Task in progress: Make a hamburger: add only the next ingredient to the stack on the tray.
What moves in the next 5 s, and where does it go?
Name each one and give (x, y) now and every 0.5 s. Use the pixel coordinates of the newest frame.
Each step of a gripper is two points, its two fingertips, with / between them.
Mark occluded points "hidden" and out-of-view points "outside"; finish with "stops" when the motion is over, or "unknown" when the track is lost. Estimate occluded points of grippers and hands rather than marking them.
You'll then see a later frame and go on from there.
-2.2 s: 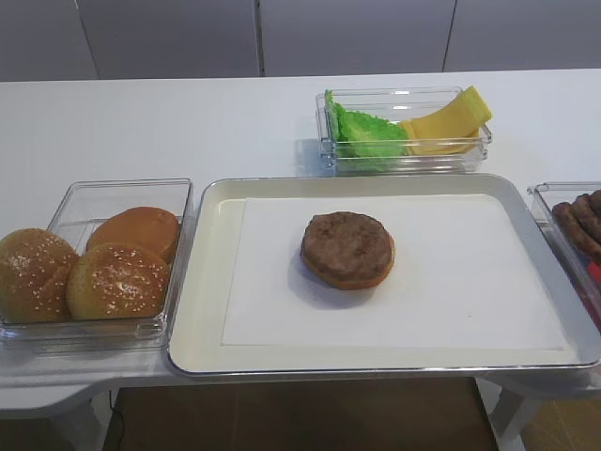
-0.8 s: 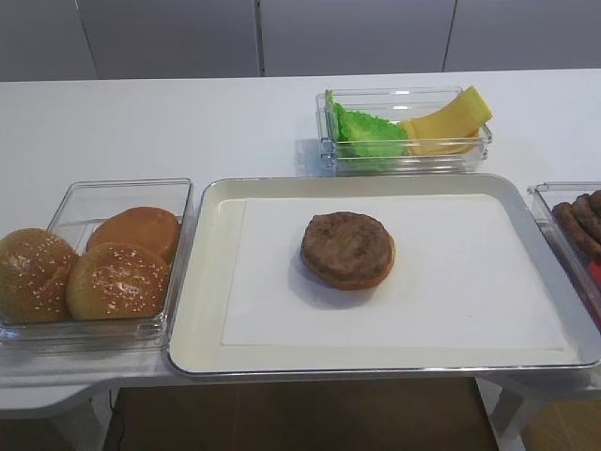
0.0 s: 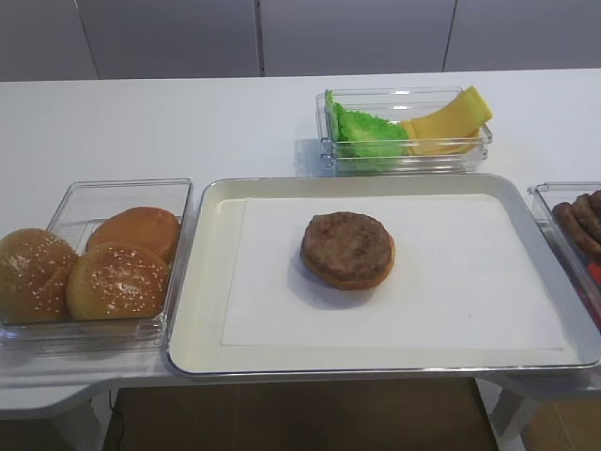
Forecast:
yellow cheese slice: (452, 121) (452, 121) (452, 121) (452, 121) (452, 121) (451, 121) (450, 121) (450, 120) (459, 108) (470, 95) (481, 61)
black robot gripper: outside outside outside (504, 75)/(546, 85) (494, 102)/(527, 113) (490, 106)/(514, 115) (485, 110)/(500, 117) (481, 114)/(487, 119) (486, 91)/(492, 96) (492, 66)/(497, 71) (499, 23)/(504, 29)

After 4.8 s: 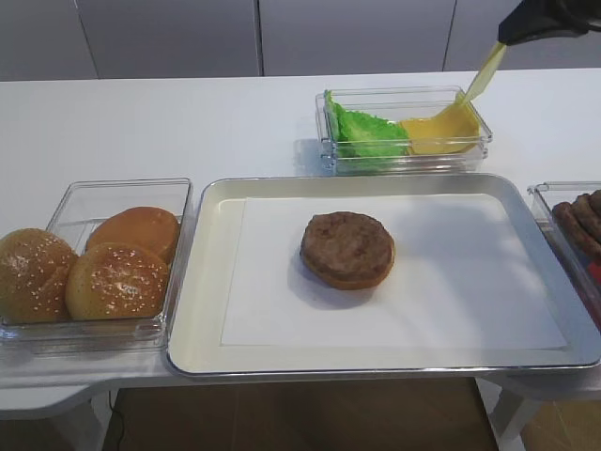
yellow cheese slice: (483, 73) (462, 74) (417, 145) (350, 186) (304, 210) (320, 222) (328, 228) (334, 234) (340, 239) stops
black robot gripper: (499, 39)/(504, 44) (482, 34)/(487, 40) (434, 106)/(440, 116) (364, 144)/(370, 153) (314, 169)/(320, 177) (337, 197)/(343, 203) (353, 209)/(358, 216) (365, 219)/(371, 226) (377, 229)/(385, 236) (382, 233)/(418, 234) (445, 213)/(496, 208)

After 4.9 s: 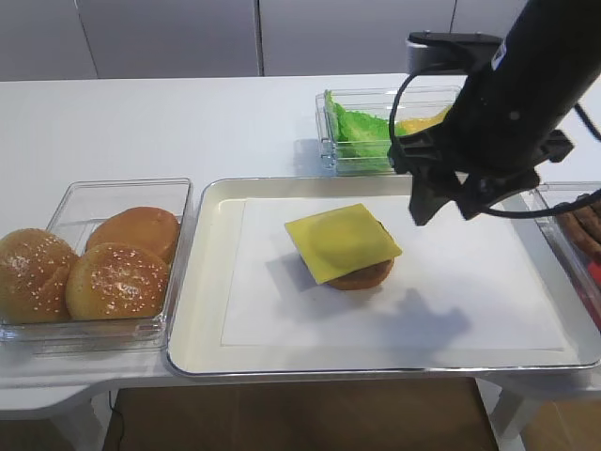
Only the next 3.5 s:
black robot gripper: (418, 225)/(467, 219) (533, 177)/(587, 174) outside outside outside outside outside outside

